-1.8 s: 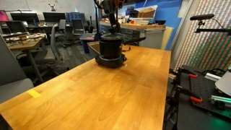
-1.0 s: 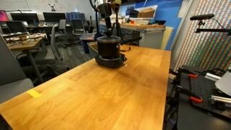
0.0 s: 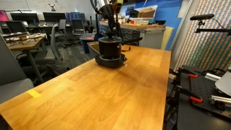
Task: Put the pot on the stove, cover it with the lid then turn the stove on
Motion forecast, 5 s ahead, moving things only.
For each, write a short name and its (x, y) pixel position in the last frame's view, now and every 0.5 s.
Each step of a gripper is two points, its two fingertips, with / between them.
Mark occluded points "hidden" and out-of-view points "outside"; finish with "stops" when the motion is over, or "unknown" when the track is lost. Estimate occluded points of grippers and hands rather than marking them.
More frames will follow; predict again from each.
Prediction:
gripper: (115, 36)/(117, 34) (117, 33)/(119, 31) (117, 24)/(120, 21) (120, 20)/(120, 17) (124, 17)/(124, 15) (124, 25)/(123, 24) (124, 29)/(124, 27) (127, 44)/(126, 42) (129, 50)/(128, 48) (132, 60)/(131, 56) (131, 60)/(131, 56)

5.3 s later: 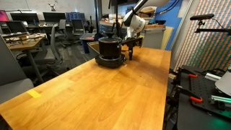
gripper: (131, 60)/(131, 56) (133, 58)/(133, 57) (134, 57)/(135, 58) (129, 57)/(127, 60) (129, 56)/(126, 60) (133, 57)/(131, 59) (134, 57)/(134, 60) (134, 57)/(136, 62) (137, 60)/(142, 66) (137, 59)/(142, 66) (138, 54)/(142, 60)

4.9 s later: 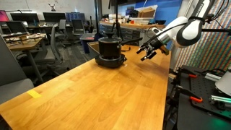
gripper: (137, 53)/(141, 60) (136, 54)/(140, 61) (121, 52)/(125, 59) (128, 59)/(128, 66) (133, 63)/(131, 70) (133, 63)/(131, 70) (133, 60)/(130, 66) (138, 47)/(134, 52) (142, 53)/(139, 58) (141, 55)/(138, 60) (135, 54)/(133, 60)

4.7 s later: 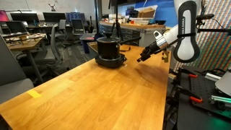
gripper: (140, 56)/(137, 61) (133, 53)/(130, 59) (131, 56)/(129, 63) (128, 56)/(126, 62) (125, 58)/(124, 62) (127, 59)/(125, 64) (127, 60)/(126, 63) (127, 61)/(126, 63) (127, 63)/(126, 63) (126, 60)/(125, 62) (125, 54)/(123, 58)

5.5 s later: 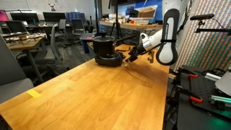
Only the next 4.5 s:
gripper: (128, 55)/(126, 61) (129, 53)/(126, 59) (127, 52)/(125, 59) (125, 54)/(124, 59) (125, 57)/(124, 60) (125, 57)/(124, 59) (125, 58)/(124, 59) (125, 58)/(124, 59) (126, 59)/(124, 59) (128, 62)/(126, 61)

